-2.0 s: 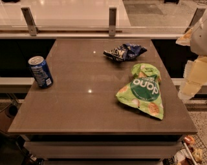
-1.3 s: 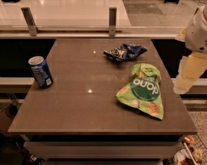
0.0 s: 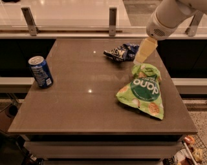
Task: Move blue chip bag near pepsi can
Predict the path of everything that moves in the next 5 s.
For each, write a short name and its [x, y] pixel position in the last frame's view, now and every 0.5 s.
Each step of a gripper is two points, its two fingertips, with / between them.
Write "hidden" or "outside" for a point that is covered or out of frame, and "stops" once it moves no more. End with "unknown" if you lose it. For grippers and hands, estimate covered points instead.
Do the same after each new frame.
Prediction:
robot gripper: [136, 63]/[143, 41] [131, 62]/[137, 43] [125, 60]/[132, 43] [121, 60]/[127, 44] [119, 62]/[125, 46] [120, 59]/[124, 48] [120, 57]/[123, 50] stops

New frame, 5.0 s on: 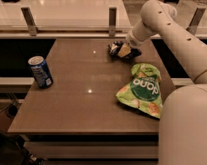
blue chip bag: [125, 50] [125, 50] [125, 50] [125, 48] [126, 42] [125, 37] [120, 35] [114, 36] [112, 42] [111, 47] [110, 47]
robot gripper: [120, 56]/[122, 51] [120, 56]/[122, 51] [120, 56]/[122, 51] [120, 54]/[122, 49] [121, 48]/[123, 43] [119, 44]/[122, 39] [114, 42]/[117, 37] [109, 43]/[111, 38] [106, 49]/[109, 44] [105, 54]/[107, 49] [104, 55]/[107, 50]

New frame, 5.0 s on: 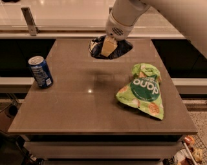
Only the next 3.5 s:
blue chip bag: [110, 47] [104, 53] [95, 60] [84, 67] [74, 74] [74, 74] [74, 73] [75, 83]
robot gripper: [104, 55]/[107, 50] [98, 61]/[100, 56] [89, 68]/[92, 62] [79, 75]/[82, 69] [69, 82]/[72, 76] [69, 82]/[72, 76] [69, 82]/[71, 75] [67, 86]/[73, 71]

